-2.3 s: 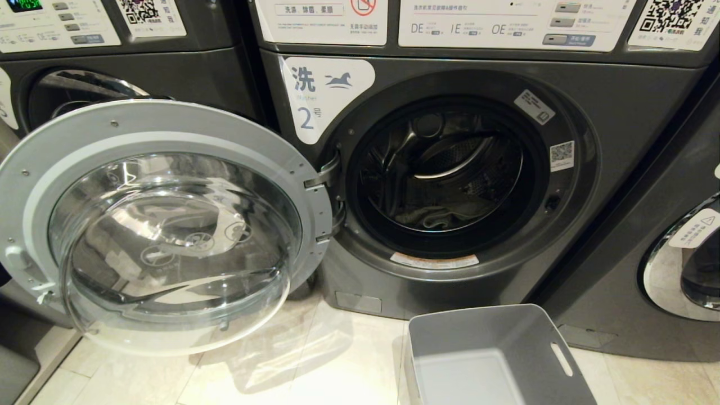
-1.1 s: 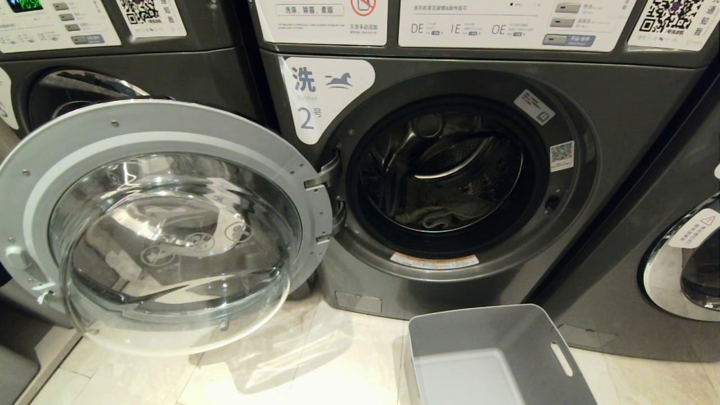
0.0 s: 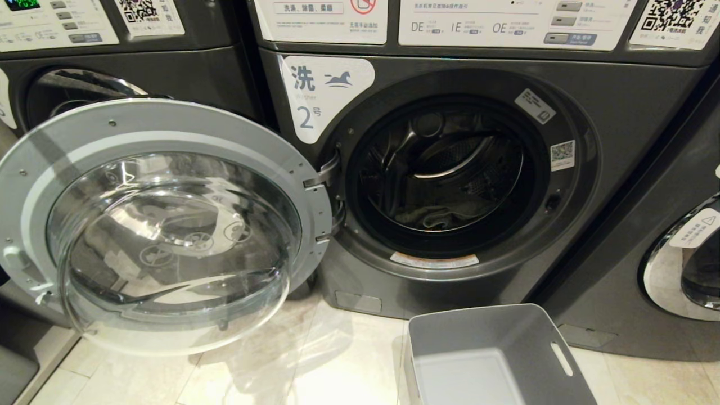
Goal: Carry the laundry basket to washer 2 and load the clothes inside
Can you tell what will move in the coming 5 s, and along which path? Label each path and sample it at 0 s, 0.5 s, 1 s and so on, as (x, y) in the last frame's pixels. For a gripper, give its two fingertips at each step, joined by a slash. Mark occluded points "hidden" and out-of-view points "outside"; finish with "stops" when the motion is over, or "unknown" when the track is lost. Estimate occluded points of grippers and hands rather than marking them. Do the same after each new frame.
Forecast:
robot's left gripper: outside outside (20, 79)/(22, 78) (38, 96)/(40, 95) (46, 105)/(48, 104) (53, 117)/(55, 116) (37, 90)/(39, 89) (35, 98)/(37, 97) (50, 119)/(52, 119) stops

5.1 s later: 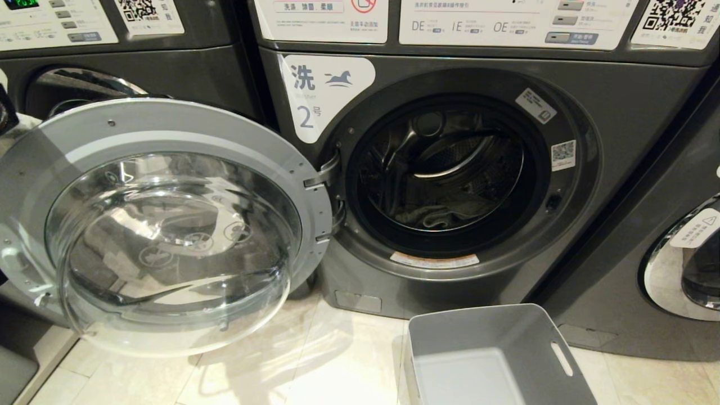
round glass washer door: (164, 223) (161, 232) (160, 244) (161, 258) (165, 269) (170, 280) (186, 292) (199, 298) (209, 302) (219, 305) (223, 306)
robot's left gripper: (47, 122)/(49, 121) (49, 138)/(51, 137) (58, 142)/(60, 141) (57, 146)/(59, 144) (73, 156)/(75, 154) (104, 166)/(106, 164) (136, 173)/(138, 171) (160, 182)/(162, 180) (174, 179)/(176, 177) (184, 182)/(186, 180) (187, 186)/(188, 184)

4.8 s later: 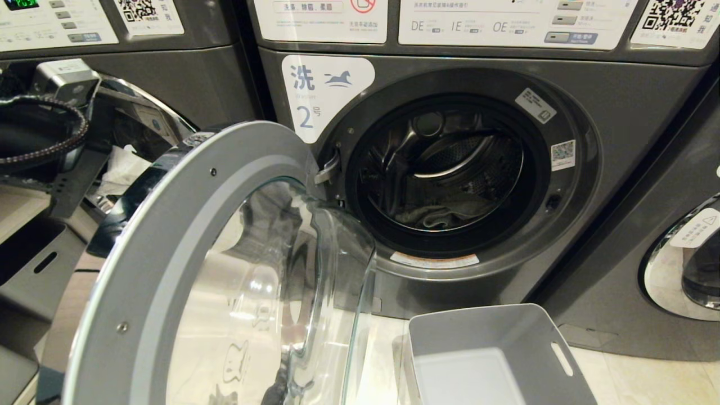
round glass washer door: (226, 307) (218, 305) (246, 305) (276, 306) (314, 307) (358, 307) (396, 300) (426, 289) (445, 276) stops
robot's left gripper: (186, 184)/(188, 182) (188, 189)/(190, 188) (192, 190)/(194, 189) (213, 216)/(215, 215) (235, 231)/(237, 230) (258, 231)/(260, 230) (296, 219)/(298, 218) (345, 202)/(347, 201) (385, 190)/(387, 188) (398, 189)/(400, 188) (391, 173)/(393, 172)

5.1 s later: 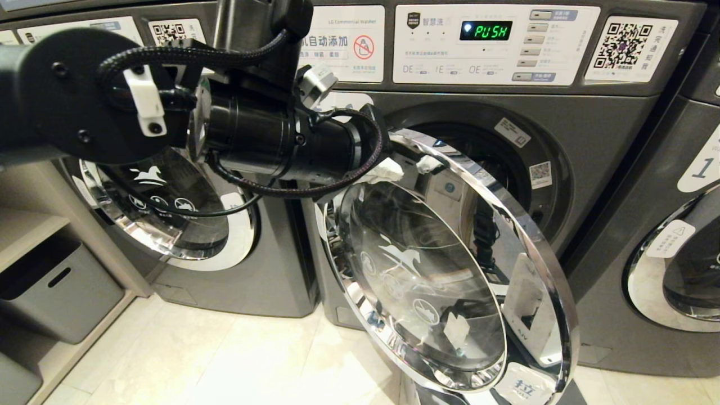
round glass washer door: (448, 272) (448, 272) (451, 268) (461, 246) (461, 237) (461, 237) (460, 231) (458, 225) (456, 219) (454, 212) (451, 206)
robot's left gripper: (393, 172)/(395, 171) (396, 170)/(398, 169) (408, 168)/(410, 167) (422, 174)/(424, 173) (405, 165)/(407, 164) (383, 134)/(385, 133) (336, 97)/(339, 96) (290, 78)/(293, 76) (258, 65)/(260, 64) (217, 98)/(219, 96) (181, 111)/(184, 109)
robot's right gripper: outside outside (606, 373)/(606, 372) (575, 329)/(575, 328) (572, 295)/(574, 295) (579, 304)/(581, 304) (572, 300)/(574, 300) (569, 287)/(570, 287) (571, 269)/(573, 269) (571, 263)/(573, 263) (555, 245)/(557, 245)

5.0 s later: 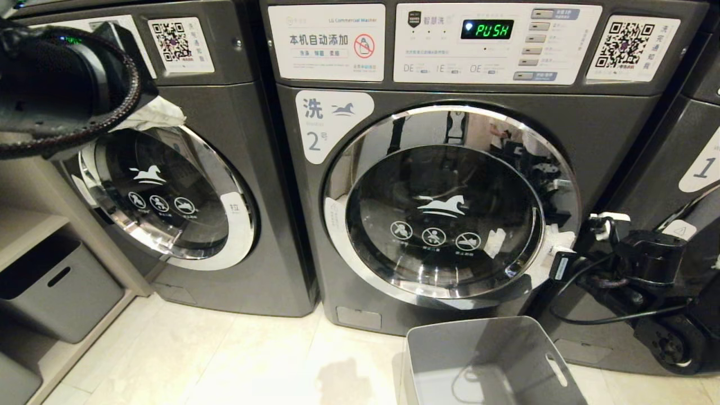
robot's left gripper: (181, 111)/(184, 109) (177, 121)/(180, 120) (162, 132)/(165, 131) (151, 140)/(154, 138) (156, 162)/(159, 161) (190, 229)/(193, 228) (145, 265)/(147, 264) (104, 280)/(106, 278) (83, 312)/(86, 311) (79, 314)/(81, 312) (75, 338)/(78, 337)
robot's right gripper: (555, 245)/(557, 245) (549, 233)/(550, 234) (543, 226)/(545, 226) (544, 225)/(546, 226) (560, 275)/(561, 275) (617, 302)/(619, 302) (705, 327)/(708, 326) outside outside outside outside

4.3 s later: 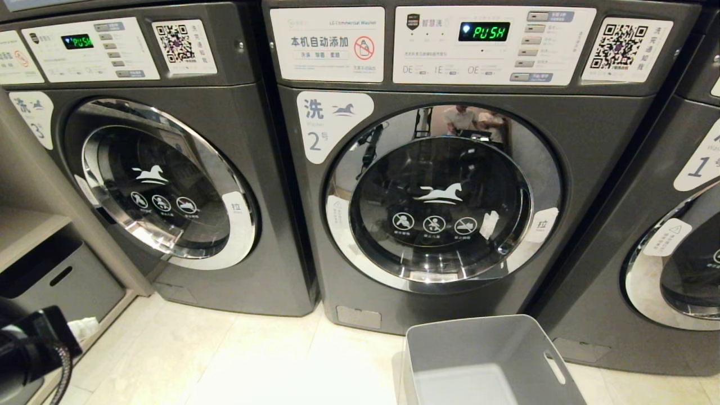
round glass washer door: (444, 197) (444, 197) (444, 197) (444, 197) (444, 197) (444, 197) (444, 197) (445, 197) (430, 199) (395, 201) (352, 201)
robot's left gripper: (80, 313)/(82, 312) (74, 329)/(77, 328) (73, 357)/(76, 356) outside outside outside stops

